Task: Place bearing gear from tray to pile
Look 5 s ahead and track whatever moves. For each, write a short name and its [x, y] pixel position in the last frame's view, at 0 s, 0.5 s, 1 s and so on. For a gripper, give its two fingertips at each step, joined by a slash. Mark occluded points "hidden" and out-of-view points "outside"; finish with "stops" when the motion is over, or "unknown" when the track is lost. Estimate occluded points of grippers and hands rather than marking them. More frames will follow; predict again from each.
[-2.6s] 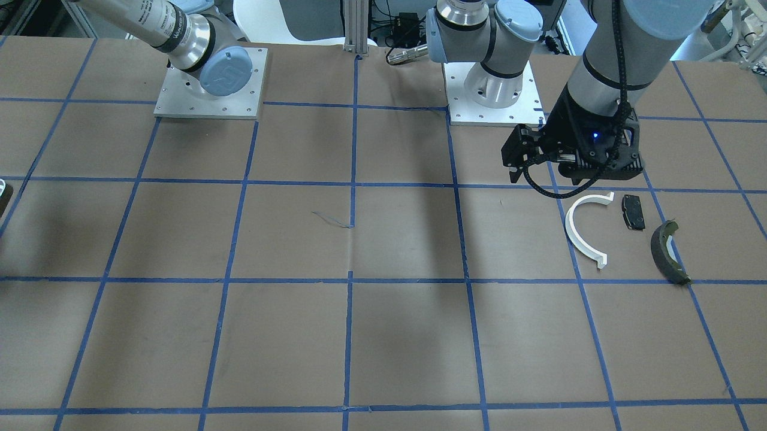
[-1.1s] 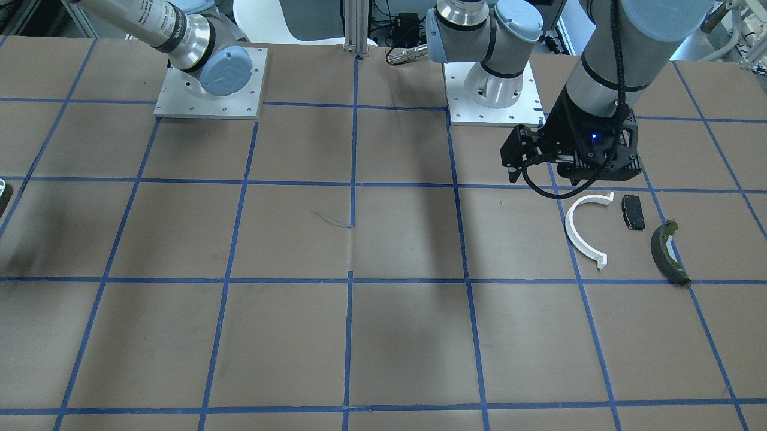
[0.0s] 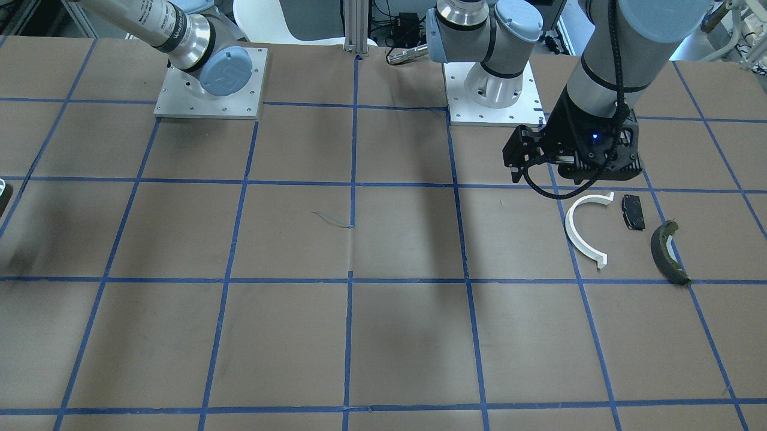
robot's left gripper: [571, 181]/[515, 180] [571, 181]/[515, 180] [571, 181]/[515, 180] [569, 181]/[514, 180] [569, 179]/[514, 178] [570, 178]/[514, 177] [570, 182]/[515, 181] [568, 195]/[512, 194] [512, 236]/[458, 234] [428, 277]/[378, 272] [385, 290]/[338, 285]
robot's right gripper: outside outside outside [151, 292]/[137, 300] [293, 271]/[280, 276] [347, 276]/[336, 279] [355, 271]/[319, 282] [280, 263]/[229, 274] [120, 260]/[66, 264] [6, 233]/outside outside

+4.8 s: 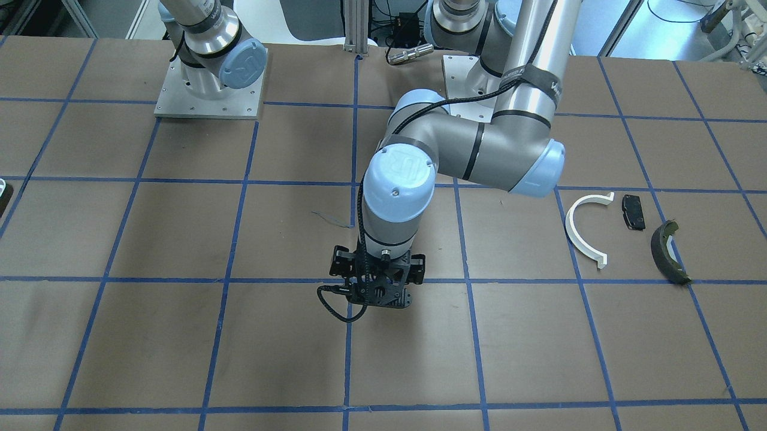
robot's left gripper: [397, 286]/[349, 281] [371, 295]/[326, 289] [365, 295]/[323, 288] [365, 293]/[327, 286] [363, 291]/[332, 286] [354, 290]/[343, 288] [379, 288]/[368, 286] [497, 288]/[483, 286] [609, 290]/[595, 288] [676, 275]/[664, 274] [674, 261]/[663, 260]

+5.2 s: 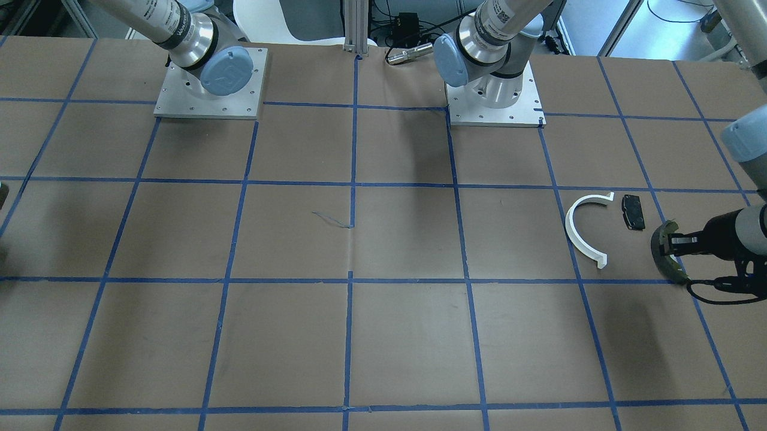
robot's left gripper: [670, 251]/[660, 251] [642, 241]/[631, 241] [625, 237]/[615, 237] [623, 237]/[613, 237] [618, 241]/[609, 241] [625, 242]/[605, 241] [666, 269]/[622, 265] [619, 291]/[566, 286] [492, 291]/[440, 288] [407, 286]/[359, 281] [370, 283]/[325, 278]
robot's right gripper: outside outside [61, 236]/[47, 234] [231, 237]/[219, 233] [337, 253]/[326, 250] [356, 267]/[336, 264] [360, 274]/[313, 270] [285, 280]/[224, 271] [190, 228]/[120, 220] [177, 198]/[116, 191] [179, 201]/[113, 194]

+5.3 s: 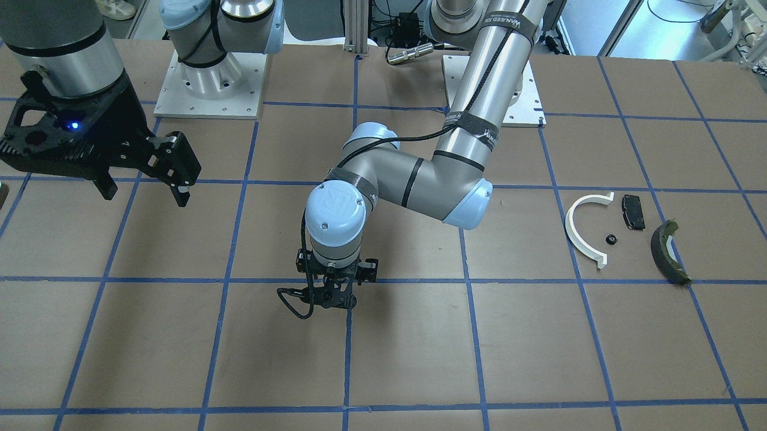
robot's left gripper: [359, 280]/[317, 274] [354, 278]/[319, 272] [351, 277]/[324, 273] [344, 277]/[333, 275] [376, 282]/[365, 281] [509, 280]/[495, 278] [649, 267]/[636, 265] [678, 250]/[667, 248] [654, 251]/[644, 249] [633, 246]/[623, 244] [631, 244]/[622, 242]

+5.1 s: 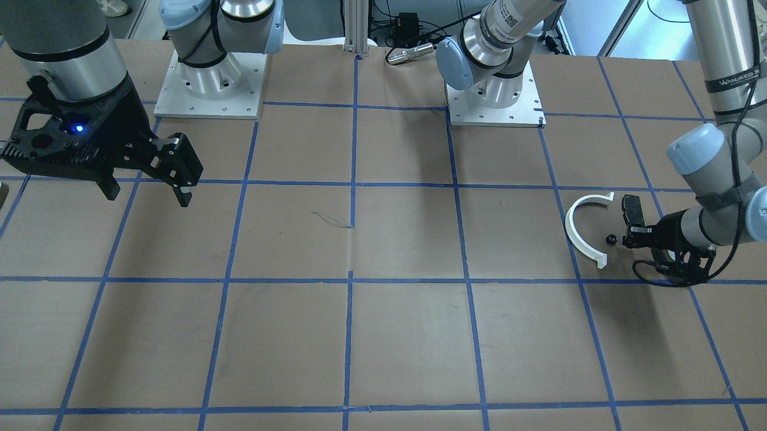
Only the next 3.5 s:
robot's left gripper: [632, 244]/[623, 242] [633, 243]/[624, 241] [630, 242]/[621, 240] [639, 242]/[614, 237] [677, 253]/[637, 247] [689, 236]/[634, 234] [605, 202]/[542, 199] [541, 180]/[481, 179]
robot's right gripper: [184, 201]/[119, 194] [185, 196]/[119, 189] [191, 167]/[125, 162] [190, 176]/[124, 171] [180, 175]/[113, 168] [182, 188]/[115, 180] stops

